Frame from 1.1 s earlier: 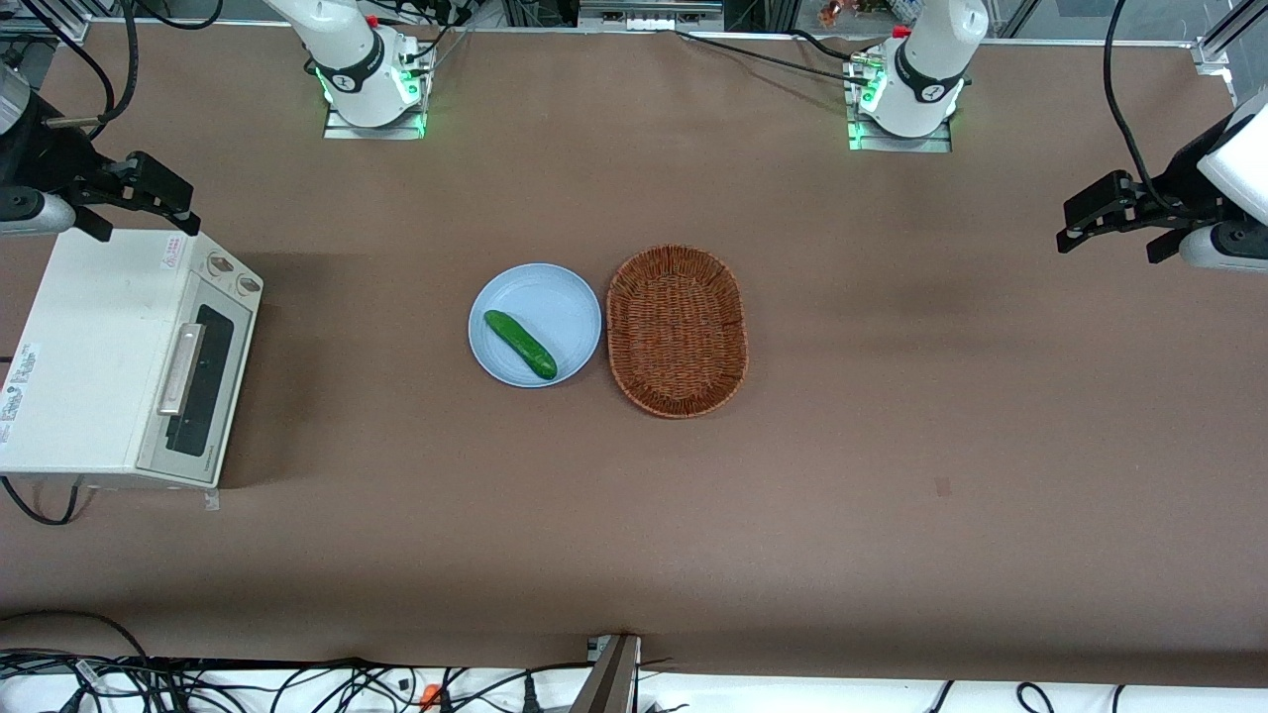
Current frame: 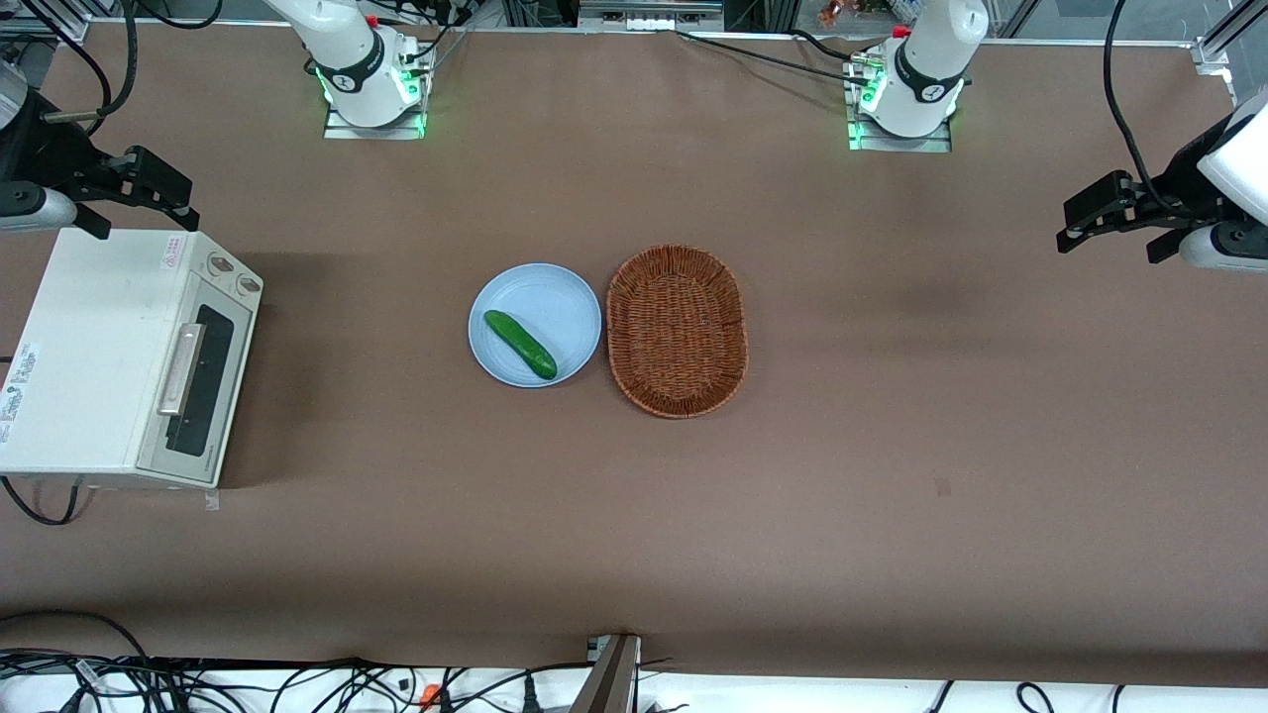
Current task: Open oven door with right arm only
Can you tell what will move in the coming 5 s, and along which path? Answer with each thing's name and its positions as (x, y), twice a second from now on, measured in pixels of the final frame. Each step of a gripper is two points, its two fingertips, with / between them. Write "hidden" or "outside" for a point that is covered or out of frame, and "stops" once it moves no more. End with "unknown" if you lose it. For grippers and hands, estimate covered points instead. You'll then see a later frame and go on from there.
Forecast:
oven door: (198, 384) (198, 384) (198, 384) (198, 384) (198, 384) (198, 384) (198, 384) (198, 384) (231, 387) (267, 393) (279, 398)
gripper: (111, 233)/(191, 225) (112, 232)/(192, 224) (118, 234)/(197, 224) (167, 298)/(226, 293) (186, 350)/(191, 349) (189, 362)/(189, 362) (181, 363)/(182, 363) (183, 365)/(184, 365) (251, 375)/(251, 375) (309, 403)/(335, 408) (285, 409)/(335, 428)

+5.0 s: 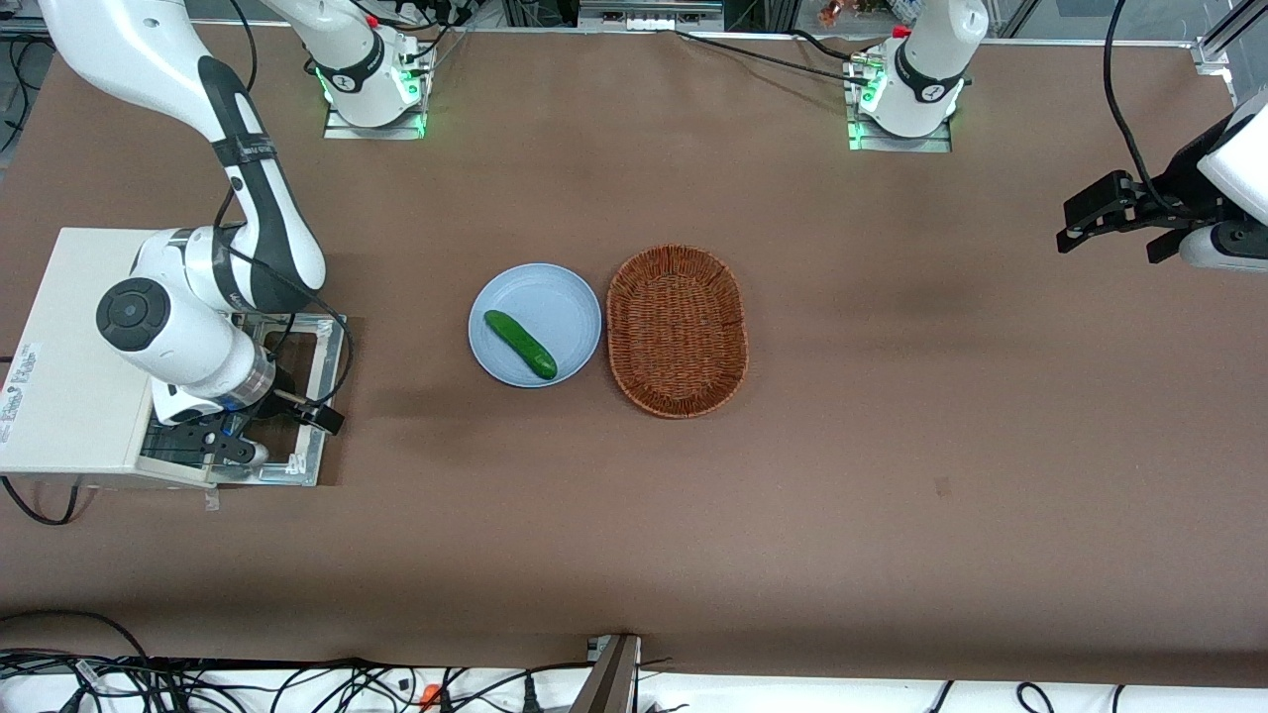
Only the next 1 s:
gripper: (284, 410)/(335, 428) (239, 376)/(301, 385) (158, 264)/(234, 258)

